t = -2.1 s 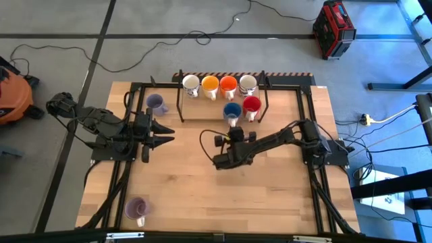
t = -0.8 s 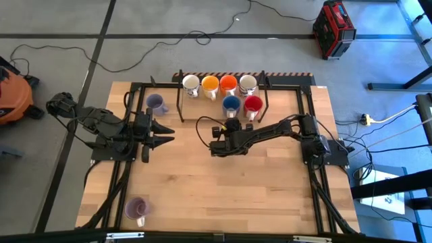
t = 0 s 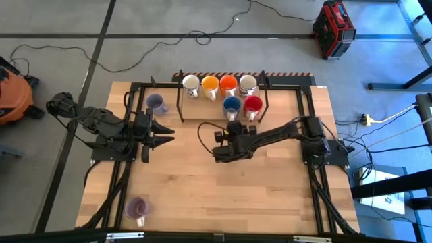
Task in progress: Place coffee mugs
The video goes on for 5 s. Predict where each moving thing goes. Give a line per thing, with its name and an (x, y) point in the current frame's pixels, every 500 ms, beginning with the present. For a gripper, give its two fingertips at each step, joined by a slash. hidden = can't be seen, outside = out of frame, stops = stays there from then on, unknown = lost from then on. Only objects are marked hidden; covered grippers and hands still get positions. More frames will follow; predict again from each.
lavender mug: (157, 105) (157, 105) (157, 105) (157, 105) hidden hidden hidden hidden hidden (161, 139) (172, 156)
robot's left gripper: (175, 132)/(175, 138) (175, 133)/(175, 138) (176, 131)/(177, 137) (164, 120)/(169, 126) (154, 108)/(159, 113) (154, 106)/(158, 112) (155, 109)/(159, 114) (156, 116)/(157, 117) (156, 127)/(156, 127) (159, 144)/(159, 145) (167, 160)/(167, 160)
robot's right gripper: (229, 122)/(237, 121) (229, 131)/(237, 128) (231, 167)/(237, 160) (235, 175)/(239, 167) (240, 165)/(245, 157) (242, 164)/(247, 156) (242, 164)/(247, 156) (241, 163)/(246, 156) (239, 168)/(244, 160) (237, 174)/(245, 161) (222, 188)/(229, 175)

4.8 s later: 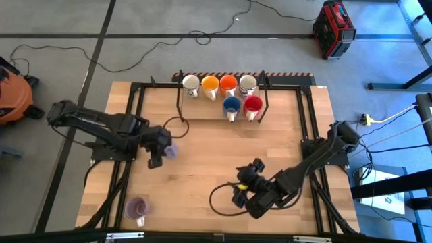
lavender mug: (168, 149) (178, 165) hidden hidden hidden (190, 169) (189, 169) (189, 168) (189, 166) (194, 155) (199, 144)
robot's left gripper: (166, 154)/(166, 154) (173, 170)/(173, 171) (184, 177)/(184, 177) (186, 177)/(186, 178) (186, 172)/(183, 176) (165, 166)/(164, 172) (154, 161)/(152, 167) stops
robot's right gripper: (229, 181)/(237, 169) (216, 198)/(223, 185) (215, 209)/(221, 195) (215, 208)/(221, 195) (212, 206)/(218, 193) (199, 203)/(206, 189) (186, 190)/(195, 180) (188, 185)/(196, 178) (188, 180)/(195, 175) (192, 176)/(193, 176) (197, 160)/(198, 159)

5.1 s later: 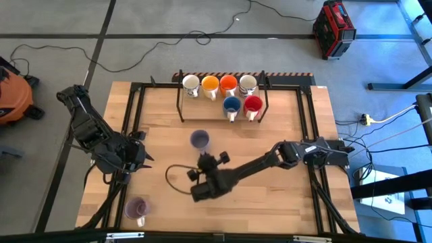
lavender mug: (200, 141) (204, 125) (205, 117) (203, 112) (207, 112) (207, 113) (208, 111) (210, 107) stops
robot's right gripper: (201, 153)/(202, 153) (205, 136)/(206, 135) (206, 126)/(207, 126) (205, 120)/(206, 120) (208, 123)/(208, 123) (205, 124)/(206, 123) (208, 121)/(209, 121) (211, 118)/(212, 118) (212, 117)/(214, 117) (213, 118)/(216, 117) (210, 119)/(217, 116)

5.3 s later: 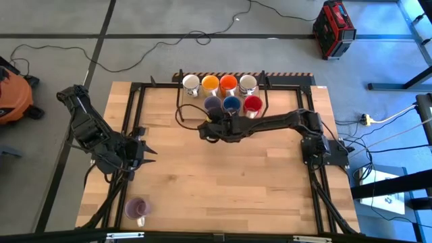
mauve mug with white handle: (138, 210) (138, 210) (138, 210) (138, 210) (138, 210) (138, 210) (138, 210) hidden hidden hidden (180, 185)
robot's left gripper: (157, 155)/(156, 161) (156, 157)/(154, 163) (152, 176)/(149, 181) (143, 191)/(140, 197) (135, 188)/(134, 194) (133, 184)/(131, 194) (139, 193)/(136, 203) (146, 198)/(143, 205) (148, 203)/(148, 204) (168, 187)/(168, 187) (185, 178)/(184, 178)
robot's right gripper: (210, 117)/(218, 114) (191, 138)/(199, 132) (192, 187)/(198, 178) (198, 205)/(203, 196) (204, 224)/(209, 213) (204, 222)/(208, 212) (203, 219)/(208, 209) (203, 219)/(208, 209) (202, 220)/(207, 210) (202, 216)/(207, 207) (205, 218)/(210, 210)

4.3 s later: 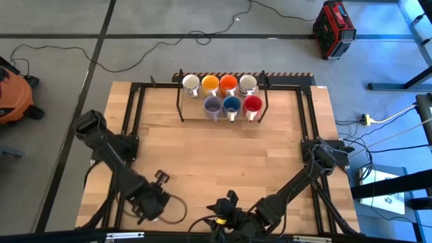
mauve mug with white handle: hidden hidden (180, 184) (180, 183) (180, 183) (180, 183) (180, 183) (180, 180) (183, 171) (186, 142) (189, 118)
robot's left gripper: (158, 195)/(158, 196) (181, 181)/(181, 181) (186, 175)/(186, 176) (185, 173)/(183, 177) (170, 173)/(168, 178) (147, 168)/(144, 174) (144, 168)/(142, 174) (145, 167)/(142, 173) (144, 166)/(141, 172) (140, 163)/(137, 169) (140, 165)/(137, 170)
robot's right gripper: (202, 218)/(207, 208) (204, 218)/(210, 209) (204, 219)/(210, 211) (205, 220)/(210, 211) (201, 217)/(206, 208) (188, 204)/(193, 196) (185, 199)/(190, 192) (185, 193)/(187, 190) (184, 184)/(185, 183) (188, 156)/(190, 155) (189, 130)/(190, 130)

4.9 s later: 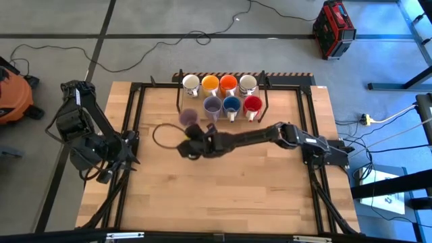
mauve mug with white handle: (189, 119) (190, 114) (191, 109) stops
robot's left gripper: (140, 165)/(137, 170) (140, 164)/(137, 170) (141, 164)/(138, 169) (141, 165)/(138, 171) (141, 165)/(138, 171) (142, 166)/(139, 172) (144, 149)/(141, 156) (157, 130)/(157, 136) (178, 133)/(178, 134) (176, 124)/(176, 124) (177, 126)/(177, 126)
robot's right gripper: (190, 134)/(191, 133) (189, 122)/(190, 121) (191, 121)/(192, 120) (191, 117)/(193, 117) (188, 120)/(194, 117) (186, 130)/(193, 125) (201, 148)/(205, 139) (234, 137)/(235, 130) (256, 126)/(256, 126) (267, 121)/(267, 120) (269, 130)/(269, 129)

